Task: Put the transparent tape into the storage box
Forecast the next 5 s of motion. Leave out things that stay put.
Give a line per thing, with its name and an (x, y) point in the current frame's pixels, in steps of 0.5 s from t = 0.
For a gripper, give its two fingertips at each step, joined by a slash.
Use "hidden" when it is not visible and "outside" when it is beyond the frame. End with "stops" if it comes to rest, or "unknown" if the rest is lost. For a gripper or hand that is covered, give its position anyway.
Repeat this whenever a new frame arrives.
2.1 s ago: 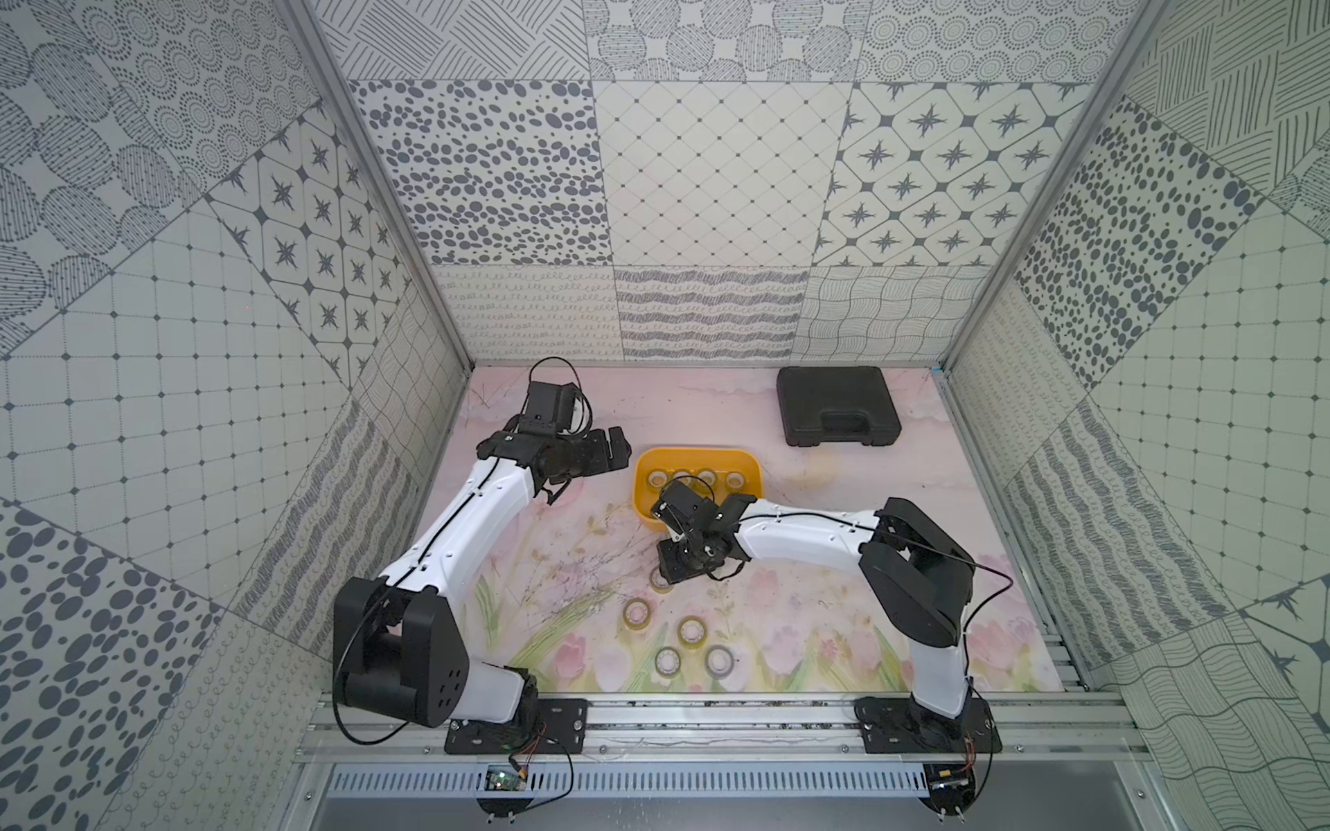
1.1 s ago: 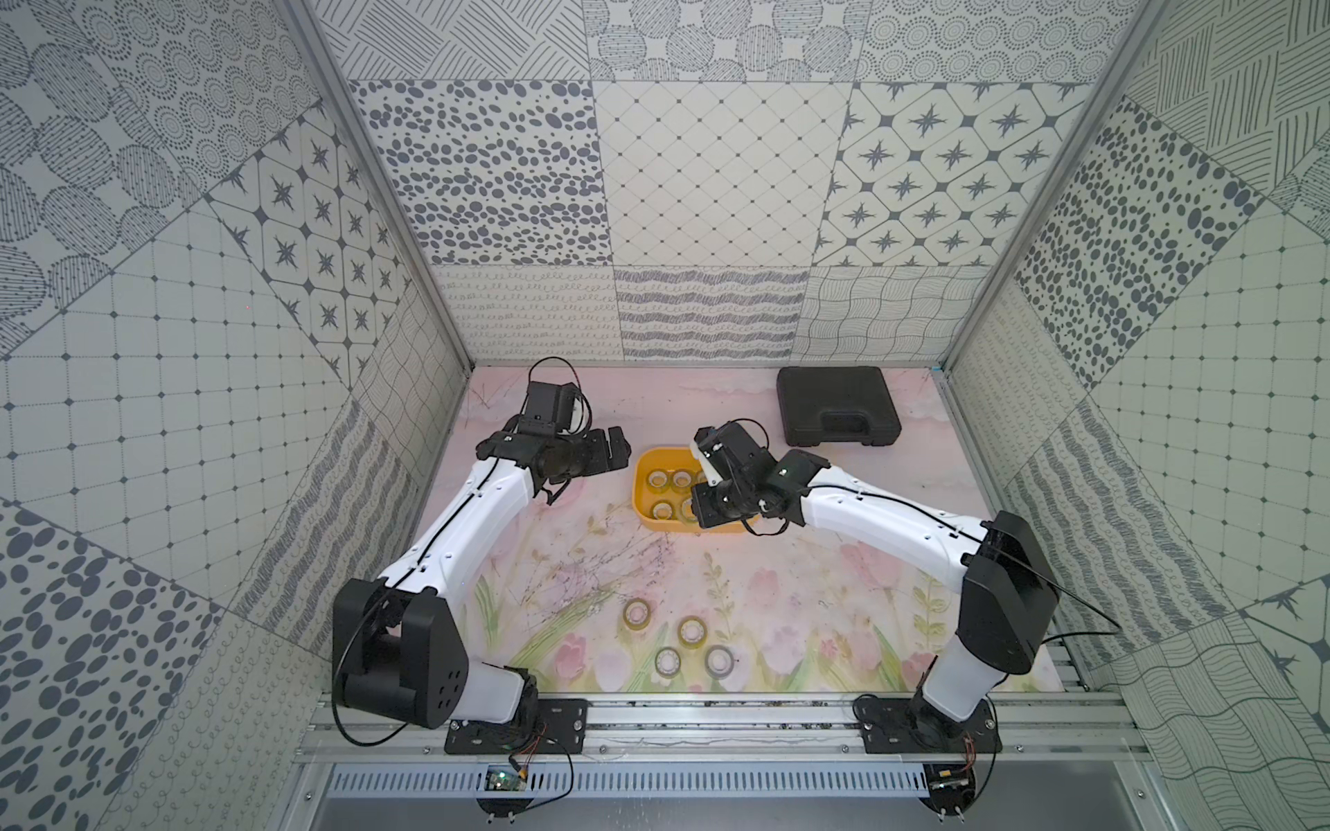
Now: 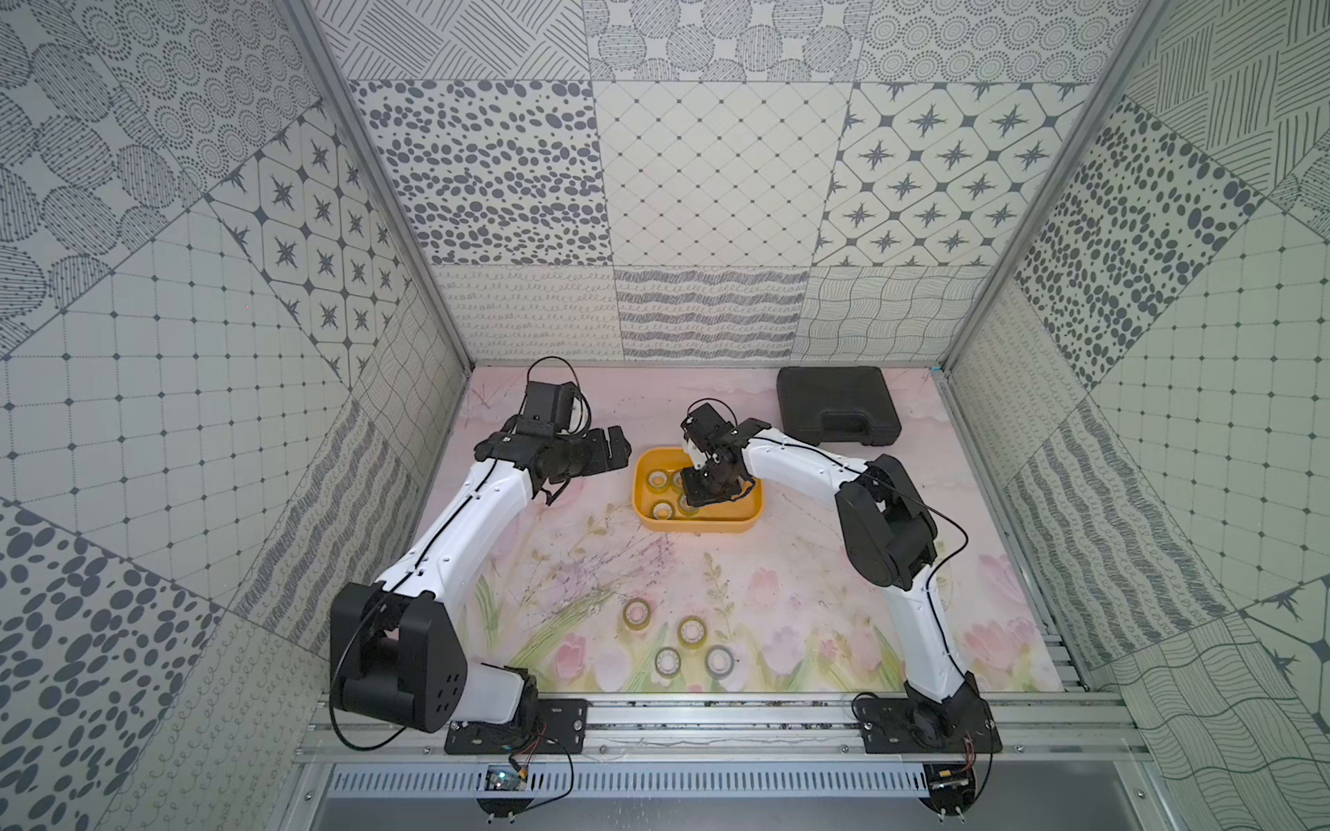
transparent tape roll: (719, 661) (719, 661) (719, 661) (719, 661) (719, 661) (719, 661) (720, 655) (719, 617) (712, 531) (709, 504) (709, 511)
right gripper: (684, 488)/(690, 507) (676, 480)/(680, 501) (700, 497)/(710, 519) (719, 571)/(735, 590) (718, 621)/(735, 636) (715, 641)/(732, 657) (717, 642)/(734, 659) (719, 609)/(736, 631) (710, 525)/(724, 548) (703, 495)/(716, 515) (699, 502)/(712, 521)

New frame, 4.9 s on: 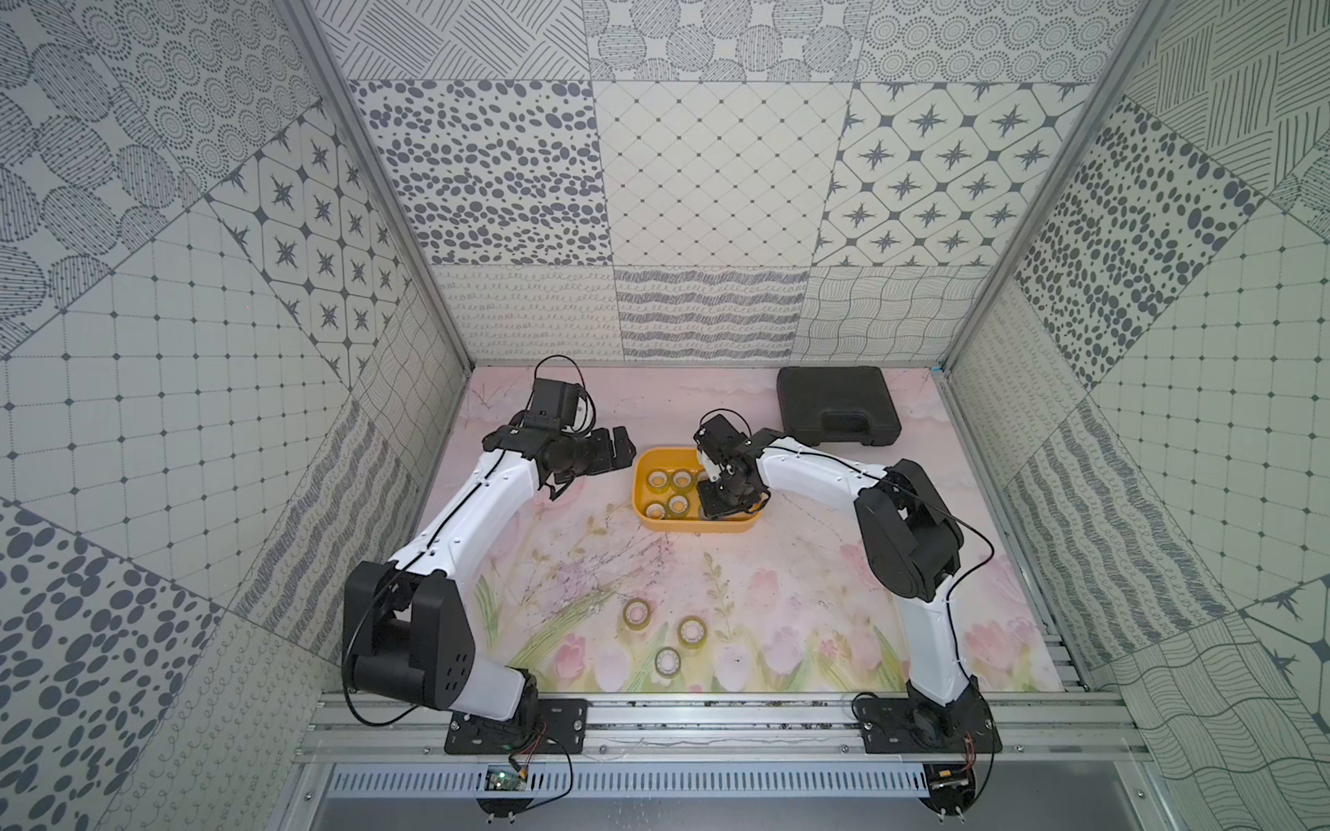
transparent tape roll: (692, 629) (692, 629) (692, 629) (692, 629) (692, 631) (697, 614) (712, 540) (724, 493) (727, 503) stops
right gripper: (698, 499)/(711, 517) (702, 525)/(720, 545) (703, 561)/(724, 582) (697, 604)/(719, 623) (693, 621)/(712, 641) (697, 609)/(715, 632) (710, 535)/(724, 557) (718, 486)/(729, 505) (716, 487)/(729, 506) stops

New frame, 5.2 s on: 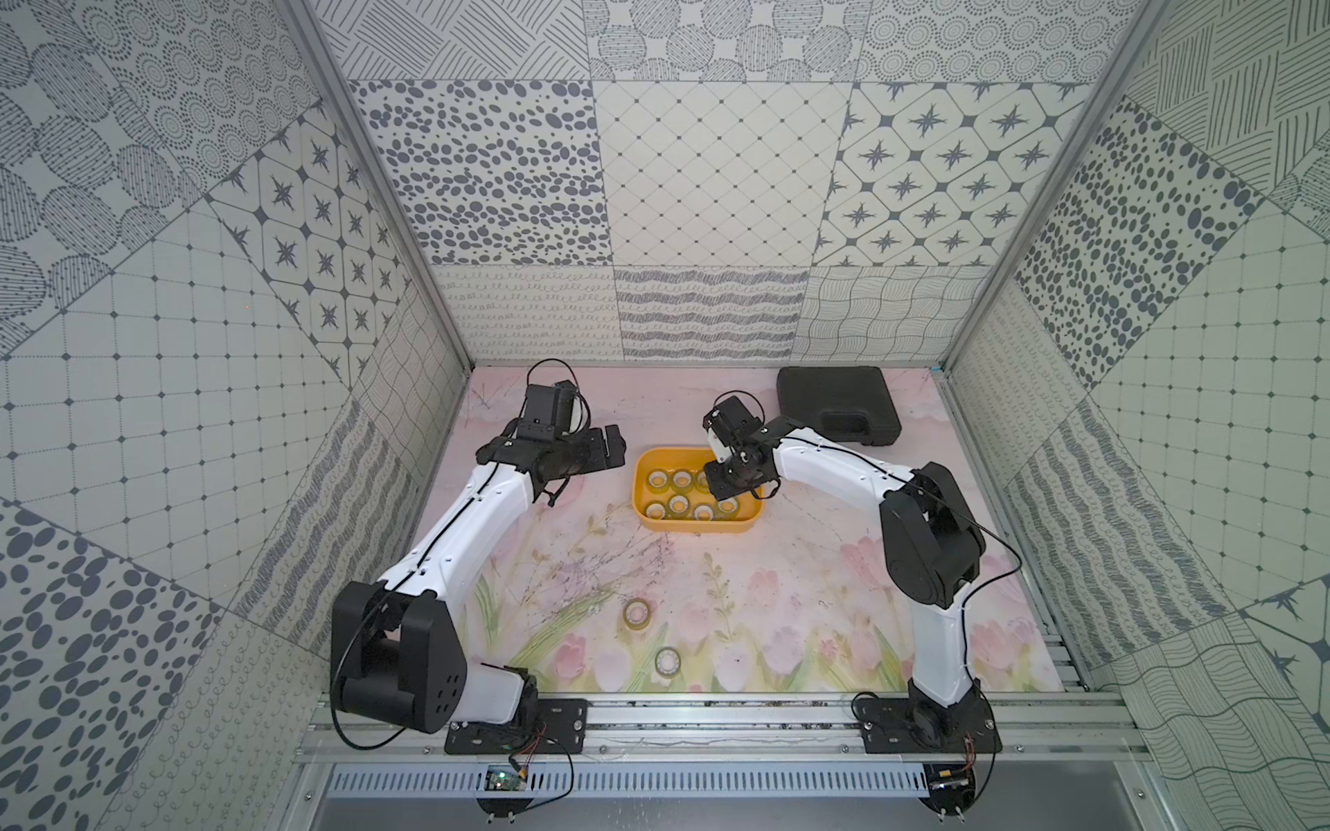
transparent tape roll: (636, 613) (636, 613) (636, 613) (636, 613) (640, 605) (677, 490) (697, 475) stops
left gripper: (617, 428)/(625, 451) (598, 420)/(610, 445) stops
right gripper: (706, 480)/(719, 501) (675, 542)/(696, 563) (642, 597)/(659, 616) (628, 602)/(645, 623) (631, 597)/(648, 617) (671, 484)/(685, 506) (689, 466)/(701, 487) (696, 461)/(705, 480) (706, 478)/(717, 500) (674, 617)/(691, 634) (663, 645)/(681, 662)

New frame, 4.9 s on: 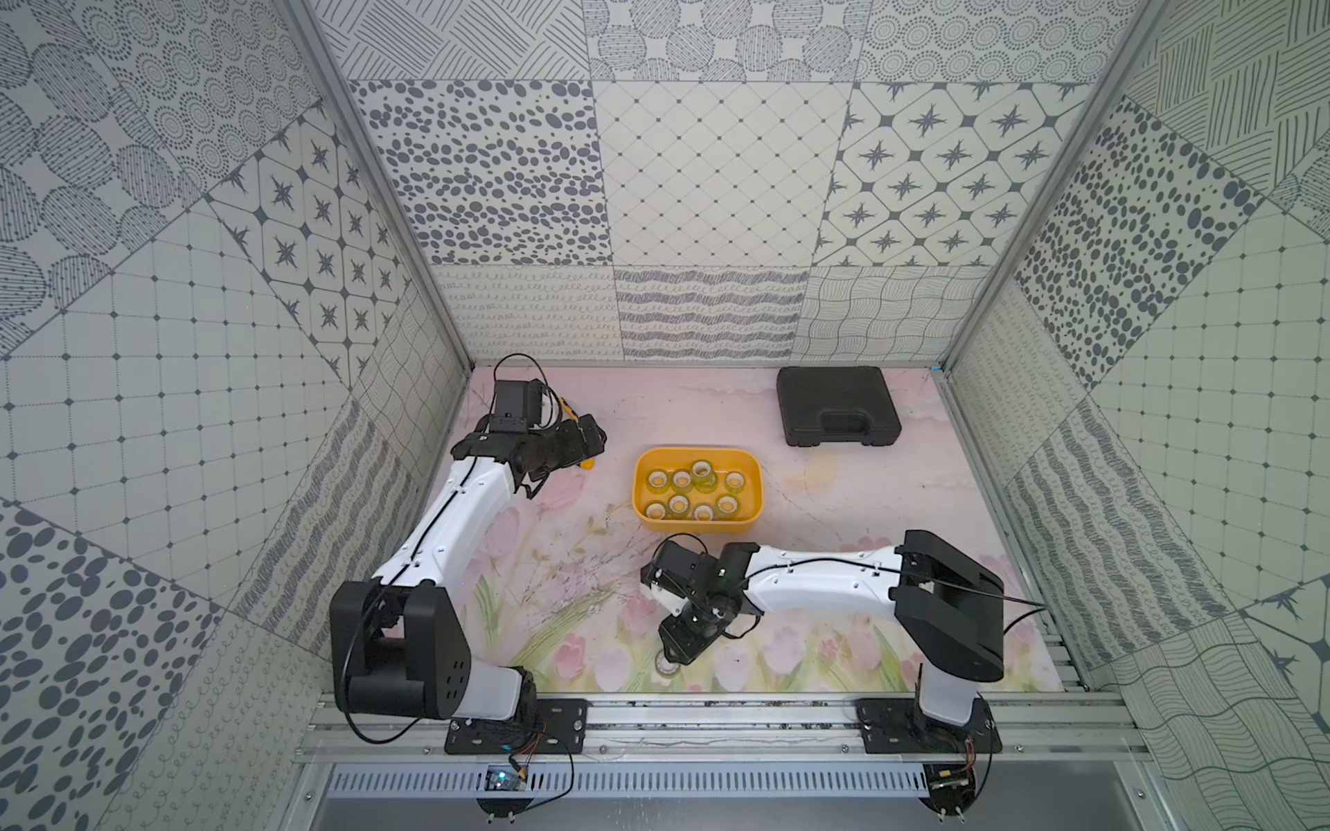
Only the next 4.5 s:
transparent tape roll: (667, 661) (667, 650) (669, 559) (673, 493) (670, 473) stops
left gripper: (592, 415)/(607, 440) (592, 415)/(607, 440) (592, 415)/(607, 440) (590, 415)/(605, 440) (590, 419)/(605, 442) (602, 456)/(610, 477) (592, 496)/(605, 504) (571, 498)/(592, 498) stops
right gripper: (663, 646)/(682, 663) (661, 638)/(679, 659) (669, 550)/(683, 575) (669, 485)/(678, 506) (666, 462)/(673, 482) (721, 456)/(726, 487) (805, 474)/(822, 484) (839, 481)/(862, 480) (858, 472)/(881, 480) (858, 472)/(881, 480)

